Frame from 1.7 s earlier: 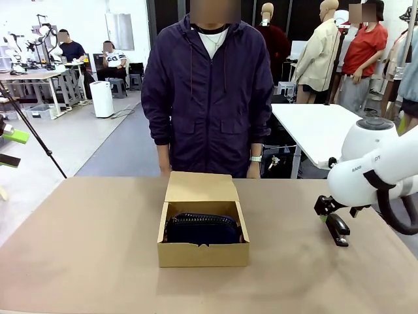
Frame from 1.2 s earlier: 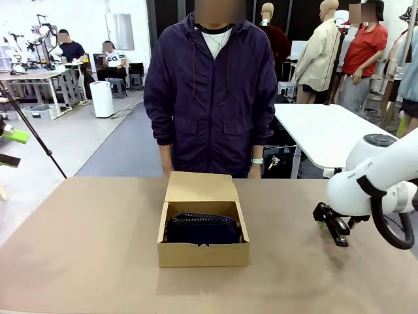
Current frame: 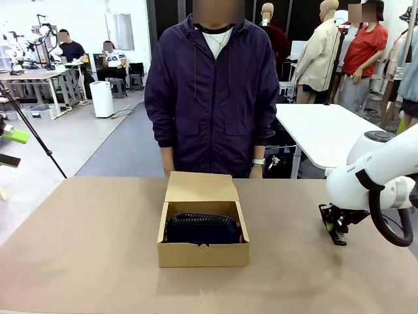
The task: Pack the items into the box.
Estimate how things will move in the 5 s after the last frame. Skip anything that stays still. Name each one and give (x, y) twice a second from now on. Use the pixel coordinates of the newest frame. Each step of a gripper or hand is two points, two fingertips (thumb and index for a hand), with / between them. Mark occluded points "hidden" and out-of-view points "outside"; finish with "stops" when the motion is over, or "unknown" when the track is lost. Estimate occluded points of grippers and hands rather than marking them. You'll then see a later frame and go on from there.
black stapler: (335, 228) (338, 206) (347, 173) (340, 165) (308, 152) (270, 170) (233, 189) (202, 204) (201, 207) (200, 211) (198, 211)
robot's right gripper: (339, 230)/(329, 229) (341, 213)/(332, 213) (345, 175)/(344, 175) (345, 177)/(345, 177) (296, 159)/(296, 159) (194, 169)/(194, 169) (192, 211)/(192, 211) (199, 219)/(199, 219) (197, 221)/(197, 223) (199, 217)/(200, 227) (201, 211)/(203, 229)

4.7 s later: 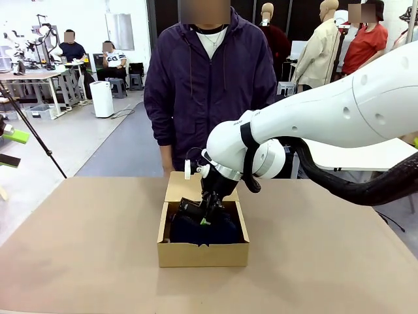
black stapler: (199, 212) (198, 210) (204, 193) hidden hidden hidden hidden hidden hidden hidden hidden
navy zipper pouch: (204, 231) (204, 230) (206, 218) (207, 227) stops
hand on the left: (174, 181)/(170, 187) (174, 181)/(170, 187) (175, 181)/(172, 187) (176, 180)/(172, 187) (176, 180)/(172, 187) (176, 180)/(172, 187) (176, 179)/(172, 187) (175, 179)/(171, 186) (180, 172)/(176, 179) (174, 101)/(170, 104) (178, 53)/(167, 44)
hand on the right: (247, 179)/(250, 186) (247, 179)/(250, 186) (247, 179)/(250, 186) (246, 179)/(250, 186) (246, 179)/(250, 186) (246, 179)/(249, 186) (246, 179)/(249, 185) (246, 179)/(249, 185) (242, 172)/(246, 178) (248, 102)/(253, 104) (242, 57)/(256, 48)
robot's right gripper: (200, 214)/(201, 228) (200, 210)/(202, 227) (205, 195)/(206, 210) (210, 187)/(210, 204) (216, 183)/(215, 199) (265, 161)/(258, 163) (332, 151)/(326, 125) (375, 163)/(372, 128) (368, 165)/(365, 129) stops

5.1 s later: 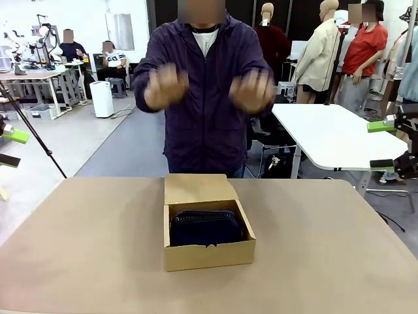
hand on the left: (186, 78)/(172, 66) (199, 182)/(193, 194) (197, 182)/(191, 194) (196, 172)/(190, 182) (190, 172)/(185, 178) (174, 179)/(170, 185) (180, 179)/(175, 186) (174, 181)/(170, 187) stops
hand on the right: (233, 84)/(251, 73) (207, 182)/(218, 192) (208, 181)/(219, 192) (213, 170)/(221, 178) (234, 170)/(236, 177) (242, 178)/(246, 184) (248, 181)/(251, 187) stops
robot's left gripper: (28, 140)/(19, 163) (28, 140)/(19, 163) (33, 148)/(23, 169) (98, 162)/(79, 177) (115, 172)/(97, 185) (123, 174)/(106, 188) (138, 175)/(127, 190) (141, 175)/(131, 190) (143, 176)/(135, 193) (162, 180)/(157, 198) (174, 177)/(170, 194)
robot's right gripper: (368, 165)/(365, 129) (368, 165)/(365, 129) (367, 166)/(363, 131) (301, 192)/(283, 169) (284, 203)/(261, 190) (282, 202)/(260, 190) (258, 195)/(240, 184) (253, 193)/(236, 182) (246, 191)/(234, 175) (234, 189)/(226, 170) (230, 191)/(224, 171)

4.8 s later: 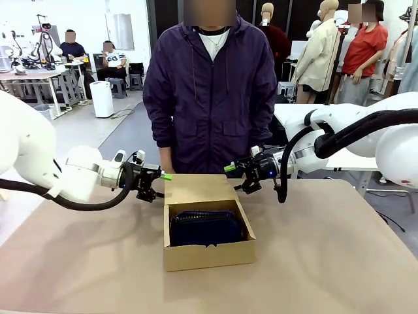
cardboard box with hinged lid: (208, 224) (207, 222) (207, 220) (207, 218) (207, 211) (206, 209) (207, 209) (207, 211) (208, 218) (209, 224) (209, 230)
hand on the left: (174, 181)/(170, 187) (175, 181)/(171, 187) (175, 181)/(171, 187) (175, 181)/(171, 187) (177, 181)/(173, 187) (181, 180)/(177, 187) (184, 179)/(180, 186) (178, 180)/(174, 186) (174, 179)/(170, 186) stops
hand on the right: (246, 181)/(250, 187) (247, 181)/(250, 187) (248, 181)/(251, 187) (248, 181)/(251, 187) (251, 180)/(254, 187) (254, 179)/(257, 186) (255, 179)/(259, 185) (249, 179)/(253, 185) (242, 179)/(246, 185) stops
robot's left gripper: (172, 180)/(167, 198) (175, 176)/(171, 193) (177, 179)/(175, 191) (177, 175)/(175, 186) (175, 162)/(176, 168) (172, 173)/(174, 178) (172, 171)/(174, 176) (175, 173)/(178, 172) (177, 185)/(181, 178) (176, 203)/(182, 190) (162, 208)/(175, 191)
robot's right gripper: (231, 191)/(225, 171) (227, 192)/(221, 172) (222, 189)/(219, 178) (221, 184)/(219, 175) (224, 176)/(222, 170) (224, 177)/(222, 173) (224, 176)/(222, 172) (225, 165)/(226, 163) (226, 177)/(229, 179) (229, 187)/(233, 192) (249, 188)/(260, 197)

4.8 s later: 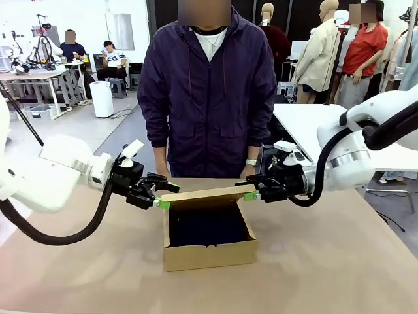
hand on the left: (171, 179)/(167, 186) (173, 179)/(169, 186) (174, 179)/(170, 186) (174, 179)/(170, 186) (175, 179)/(171, 186) (175, 179)/(171, 186) (176, 179)/(172, 186) (180, 179)/(176, 186) (183, 178)/(179, 185) (190, 160)/(187, 165) (182, 190)/(179, 198)
hand on the right: (240, 177)/(244, 184) (244, 178)/(248, 185) (243, 178)/(247, 185) (242, 177)/(246, 184) (241, 177)/(245, 184) (242, 177)/(246, 184) (246, 179)/(250, 185) (251, 179)/(255, 185) (255, 178)/(258, 184) (231, 158)/(231, 164) (232, 191)/(232, 200)
robot's left gripper: (171, 206)/(180, 190) (139, 211)/(155, 190) (156, 208)/(167, 185) (183, 232)/(189, 210) (183, 232)/(187, 212) (183, 233)/(189, 213) (172, 202)/(178, 186) (125, 164)/(130, 170) (60, 153)/(63, 171) stops
robot's right gripper: (236, 188)/(245, 196) (265, 179)/(275, 189) (237, 175)/(242, 185) (218, 199)/(223, 213) (221, 210)/(228, 226) (220, 210)/(226, 227) (234, 188)/(240, 199) (273, 158)/(277, 144) (333, 179)/(338, 159) (330, 181)/(335, 160) (330, 181)/(335, 160)

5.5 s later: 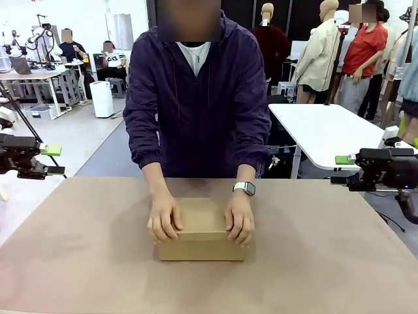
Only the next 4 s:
hand on the left: (181, 228)/(176, 237) (178, 226)/(174, 235) (172, 224)/(172, 233) (174, 225)/(171, 236) (190, 218)/(174, 235) (185, 187)/(178, 200) (176, 163)/(174, 169) (163, 180)/(160, 187) (161, 180)/(157, 186)
hand on the right: (228, 228)/(230, 238) (227, 228)/(229, 237) (233, 226)/(233, 235) (233, 230)/(239, 237) (215, 218)/(229, 235) (221, 190)/(228, 203) (231, 167)/(232, 173) (239, 182)/(243, 188) (237, 182)/(240, 188)

